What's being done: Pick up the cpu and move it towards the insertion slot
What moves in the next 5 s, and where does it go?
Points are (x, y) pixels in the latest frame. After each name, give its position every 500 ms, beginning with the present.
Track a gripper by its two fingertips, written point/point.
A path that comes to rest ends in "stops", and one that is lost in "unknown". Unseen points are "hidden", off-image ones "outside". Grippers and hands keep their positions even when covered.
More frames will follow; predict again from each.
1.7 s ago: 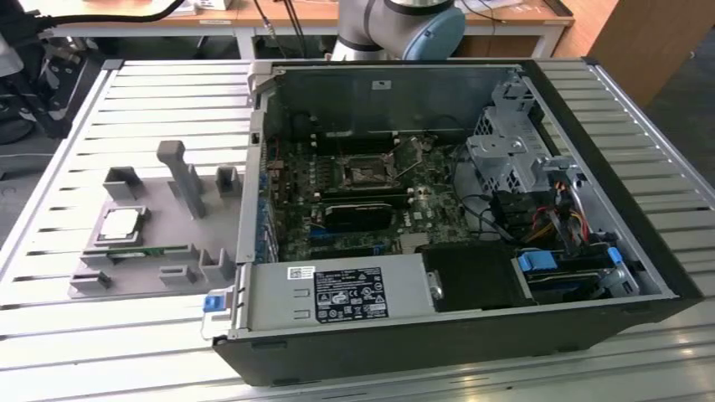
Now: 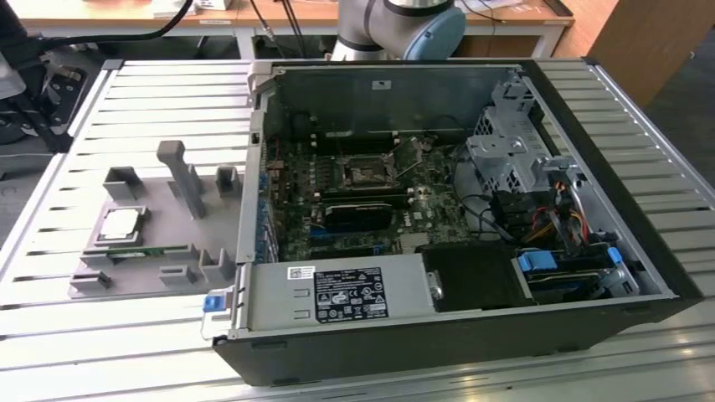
black two-finger gripper: (56, 152)/(67, 150) (57, 154)/(69, 153) (55, 157)/(73, 156) (51, 160)/(80, 158) (44, 163)/(91, 160) (41, 166)/(99, 163) (40, 170)/(107, 167) (40, 174)/(112, 171) (41, 179)/(116, 175) (42, 183)/(120, 179) (45, 186)/(122, 183)

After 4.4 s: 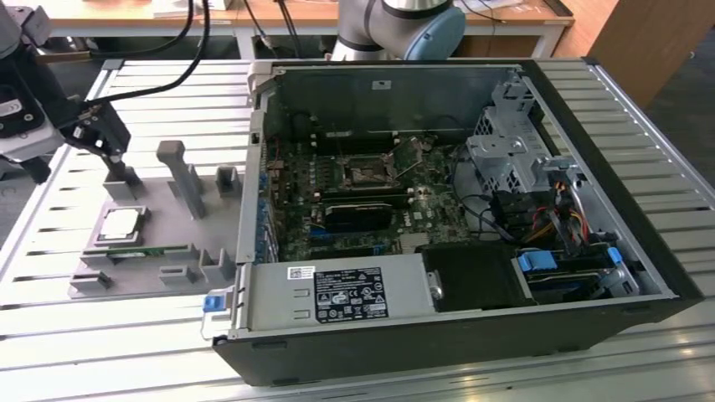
black two-finger gripper: (41, 182)/(120, 179) (45, 185)/(122, 182) (47, 188)/(124, 185) (48, 192)/(125, 188) (51, 195)/(127, 191) (53, 198)/(128, 194) (55, 201)/(129, 196) (57, 203)/(130, 199) stops

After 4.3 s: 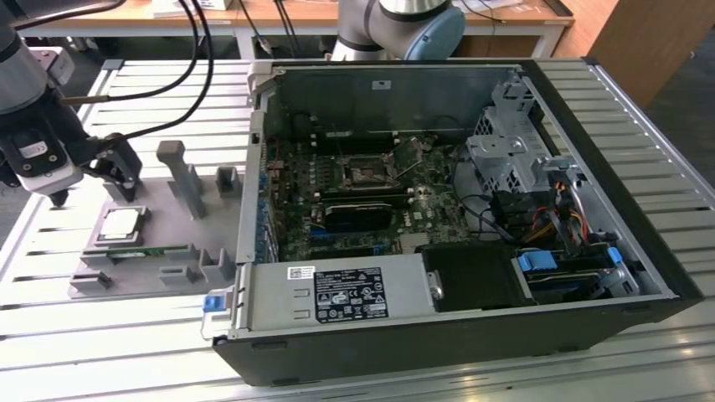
black two-finger gripper: (59, 205)/(131, 201) (60, 207)/(131, 202) (62, 208)/(132, 204) (63, 209)/(133, 205) (64, 211)/(134, 206) (66, 213)/(135, 208) (68, 215)/(137, 210) (70, 217)/(139, 213) (72, 220)/(140, 216) stops

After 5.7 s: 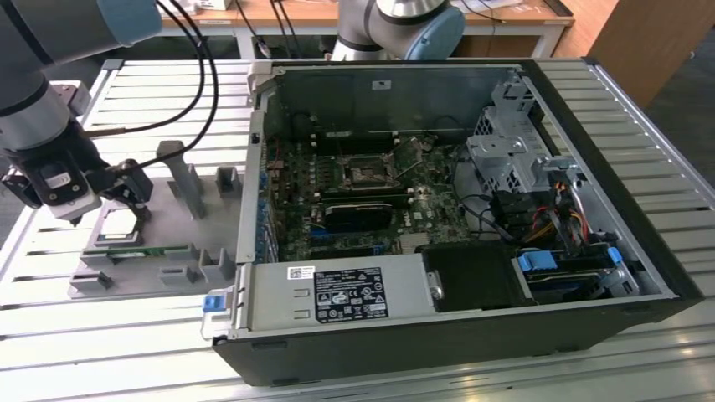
black two-finger gripper: (76, 224)/(144, 220) (77, 226)/(145, 221) (80, 227)/(145, 223) (84, 229)/(144, 224) (89, 229)/(143, 226) (92, 229)/(141, 226) (95, 229)/(140, 226) stops

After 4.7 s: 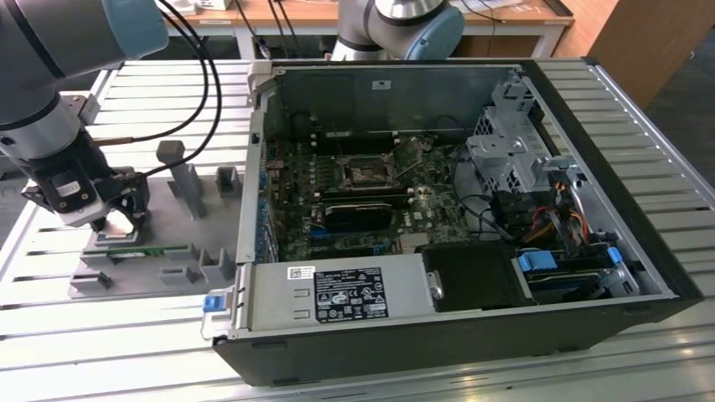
silver square CPU: (120, 223) (120, 223) (118, 221) (114, 216) (110, 211) (106, 206) (102, 203) (99, 200) (96, 197) (92, 194) (89, 189)
black two-finger gripper: (99, 230)/(137, 227) (100, 230)/(137, 227) (99, 228)/(136, 225) (95, 224)/(132, 220) (91, 219)/(128, 216) (87, 214)/(125, 211) (83, 210)/(122, 207) (80, 206)/(120, 204) (77, 203)/(117, 201) (73, 199)/(114, 197) (69, 195)/(111, 193)

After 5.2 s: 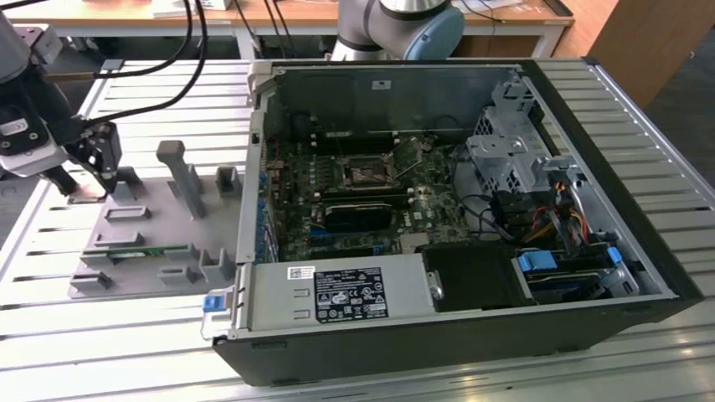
silver square CPU: (87, 188) (84, 184) (81, 180) (77, 175) (74, 171) (70, 167) (67, 163) (62, 157) (57, 151) (53, 145) (48, 140)
black two-finger gripper: (68, 193)/(111, 191) (64, 189)/(107, 187) (60, 185)/(104, 183) (57, 181)/(101, 179) (54, 177)/(98, 175) (50, 173)/(95, 170) (47, 169)/(92, 166) (42, 163)/(88, 161) (36, 157)/(84, 155) (31, 151)/(80, 149) (26, 145)/(76, 143)

